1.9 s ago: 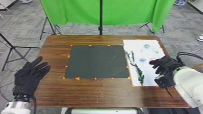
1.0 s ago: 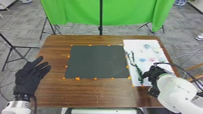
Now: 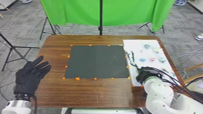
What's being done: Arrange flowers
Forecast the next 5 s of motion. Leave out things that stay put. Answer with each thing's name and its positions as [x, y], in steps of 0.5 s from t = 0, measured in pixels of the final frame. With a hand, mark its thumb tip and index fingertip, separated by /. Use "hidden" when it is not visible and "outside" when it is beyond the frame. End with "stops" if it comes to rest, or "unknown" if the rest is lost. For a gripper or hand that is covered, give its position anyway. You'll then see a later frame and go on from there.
green fern leaf: [139, 74] [140, 73] [139, 72] [130, 59] [110, 58] [92, 64] [87, 68] [85, 69] [84, 70] stops
left black-gloved robot hand: [30, 62]/[43, 57] [29, 62]/[42, 57] [28, 62]/[41, 57] [26, 58]/[39, 52] [24, 53]/[39, 46] [28, 47]/[44, 40] [33, 42]/[49, 35] [38, 39]/[54, 33] [43, 37]/[59, 31] [38, 37]/[54, 31] [25, 45]/[41, 38]
right black-gloved robot hand: [137, 79]/[140, 78] [138, 79]/[141, 77] [139, 77]/[141, 75] [130, 66]/[132, 63] [111, 62]/[113, 59] [92, 64]/[94, 62] [87, 68]/[89, 65] [87, 69]/[89, 66] [85, 71]/[87, 67] [82, 70]/[85, 66] [84, 62]/[89, 57]

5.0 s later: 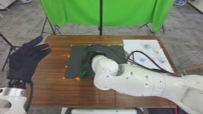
olive green branching sprig: [166, 75] hidden hidden [166, 75] [166, 75] [165, 74] [164, 70] [151, 62] [119, 52] [97, 57] [95, 65]
left black-gloved robot hand: [25, 44]/[42, 37] [19, 54]/[34, 46] [15, 59]/[30, 51] [15, 59]/[31, 51] [15, 59]/[32, 51] [16, 59]/[32, 51] [16, 59]/[32, 51] [15, 58]/[31, 50] [16, 55]/[32, 48] [20, 49]/[36, 42] [23, 45]/[40, 38]
right black-gloved robot hand: [82, 62]/[87, 57] [112, 55]/[118, 52] [142, 55]/[149, 54] [164, 69]/[171, 68] [165, 77]/[170, 76] [163, 77]/[167, 76] [164, 71]/[167, 70] [152, 63]/[155, 61] [121, 51]/[123, 48] [100, 56]/[102, 53] [97, 63]/[99, 61]

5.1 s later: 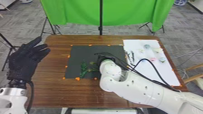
olive green branching sprig: [95, 67] [94, 69] [94, 69] [95, 69] [95, 69] [94, 69] [92, 70] stops
left black-gloved robot hand: [24, 45]/[41, 38] [28, 45]/[44, 39] [29, 47]/[45, 40] [25, 50]/[41, 43] [24, 50]/[40, 43] [24, 50]/[40, 43] [25, 50]/[41, 43] [24, 50]/[40, 44] [17, 54]/[33, 47] [18, 55]/[34, 48] [20, 56]/[37, 48]
right black-gloved robot hand: [97, 65]/[99, 63] [94, 67]/[97, 64] [93, 66]/[98, 64] [102, 62]/[107, 63] [102, 67]/[106, 67] [95, 72]/[100, 70] [90, 74]/[95, 71] [92, 70]/[98, 67] [109, 53]/[116, 51] [117, 54]/[122, 52] [123, 58]/[127, 56]

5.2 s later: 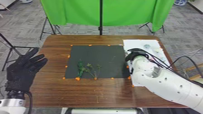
dark green forked sprig: [130, 58] [128, 58] [130, 53] [128, 49] [115, 56] [111, 66] [110, 67] stops
left black-gloved robot hand: [22, 56]/[38, 48] [24, 54]/[40, 48] [24, 55]/[40, 48] [23, 55]/[39, 48] [23, 54]/[39, 47] [24, 54]/[40, 47] [24, 54]/[40, 47] [21, 56]/[38, 49] [18, 58]/[35, 50] [16, 60]/[34, 52] [17, 59]/[36, 51]
right black-gloved robot hand: [126, 60]/[129, 58] [123, 61]/[126, 58] [127, 55]/[129, 52] [125, 51]/[128, 48] [113, 57]/[115, 54] [108, 66]/[111, 63] [109, 67]/[112, 64] [120, 64]/[124, 62] [131, 61]/[136, 60] [140, 59]/[145, 58] [140, 59]/[144, 57]

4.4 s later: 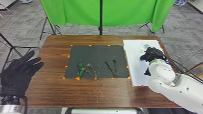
light blue flower: [143, 60] hidden hidden hidden hidden hidden hidden [78, 69] [83, 64] hidden [74, 68]
left black-gloved robot hand: [15, 60]/[34, 52] [17, 59]/[35, 51] [19, 59]/[37, 51] [21, 57]/[39, 49] [27, 50]/[45, 42] [26, 39]/[45, 31] [42, 32]/[60, 26] [58, 25]/[75, 22] [67, 23]/[83, 22] [31, 6]/[53, 4] [35, 18]/[55, 11]
right black-gloved robot hand: [140, 59]/[145, 58] [140, 59]/[144, 57] [140, 59]/[143, 57] [135, 59]/[137, 57] [111, 59]/[113, 56] [86, 63]/[87, 59] [75, 66]/[75, 62] [77, 67]/[79, 64] [82, 64]/[85, 60] [69, 59]/[74, 53] [64, 56]/[70, 50]

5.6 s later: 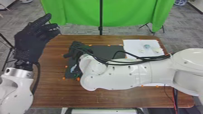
pink flower: hidden [153, 60] hidden [153, 60] hidden hidden hidden hidden [130, 52] [97, 47] [87, 54]
left black-gloved robot hand: [30, 23]/[50, 15] [18, 41]/[36, 33] [14, 50]/[32, 42] [17, 50]/[34, 42] [18, 49]/[35, 41] [18, 48]/[36, 40] [19, 48]/[37, 39] [20, 47]/[38, 39] [21, 45]/[39, 37] [25, 39]/[43, 31] [26, 33]/[45, 25]
right black-gloved robot hand: [64, 56]/[70, 49] [80, 58]/[84, 50] [117, 49]/[121, 43] [142, 53]/[147, 48] [148, 58]/[152, 54] [151, 61]/[154, 58] [152, 61]/[153, 58] [147, 58]/[149, 55] [131, 54]/[132, 50] [98, 48]/[99, 44] [88, 55]/[87, 50]

